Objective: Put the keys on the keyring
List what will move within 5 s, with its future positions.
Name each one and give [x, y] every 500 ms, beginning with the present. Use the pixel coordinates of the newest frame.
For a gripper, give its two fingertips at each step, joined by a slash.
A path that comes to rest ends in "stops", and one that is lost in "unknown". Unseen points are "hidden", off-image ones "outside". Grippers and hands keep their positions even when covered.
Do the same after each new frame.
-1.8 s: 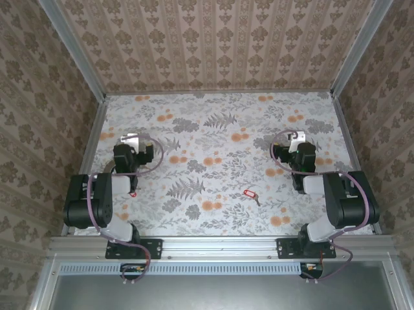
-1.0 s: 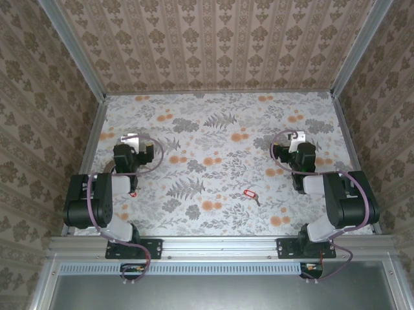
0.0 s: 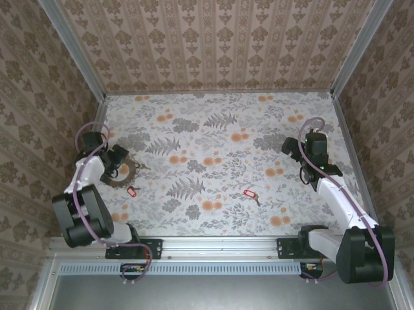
metal keyring disc with tagged keys: [120, 172] [123, 172] [124, 172] [126, 172] [153, 173] [179, 173] [190, 174] stops
robot's left gripper: [111, 175]/[123, 156] [130, 170]/[146, 154] [151, 172]/[170, 161] [127, 176]/[142, 160] [162, 168]/[178, 156] [194, 160]/[210, 149] [149, 149]/[164, 139] [143, 163]/[161, 154] stops
robot's right gripper: [290, 143]/[311, 153] [294, 141]/[316, 153] [289, 143]/[310, 154] [285, 143]/[305, 154] [286, 141]/[307, 153] [267, 152]/[285, 152] [220, 197]/[220, 181] [209, 184]/[209, 177] [211, 176]/[216, 174] [212, 183]/[215, 177] [210, 179]/[210, 174]

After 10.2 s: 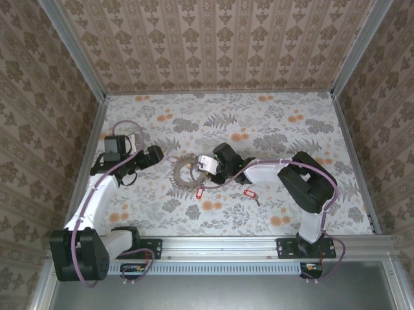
robot's left gripper: [142, 162]/[160, 154] [157, 158]/[174, 157] [187, 161]/[190, 171] [205, 170]/[203, 180] [199, 170]/[197, 180] [196, 171]/[195, 182] [193, 171]/[192, 181] stops
robot's right gripper: [208, 173]/[208, 172] [208, 172]/[208, 172] [210, 176]/[210, 176] [214, 178]/[214, 178] [218, 183]/[219, 180] stops

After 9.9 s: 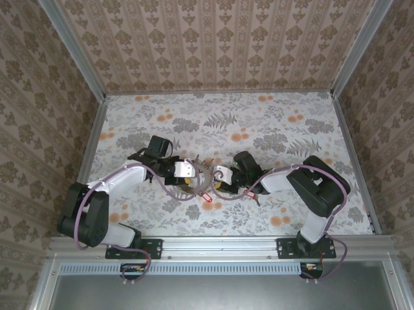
robot's left gripper: [190, 170]/[190, 180] [190, 171]/[189, 181] [192, 170]/[192, 180] [198, 166]/[198, 177] [199, 167]/[199, 176] [201, 169]/[201, 174] stops
robot's right gripper: [215, 186]/[216, 181] [212, 184]/[212, 181] [211, 180]/[211, 180] [204, 177]/[204, 177] [202, 174]/[203, 174] [202, 172]/[203, 172] [202, 171]/[202, 171] [203, 173]/[204, 166] [206, 175]/[207, 169] stops

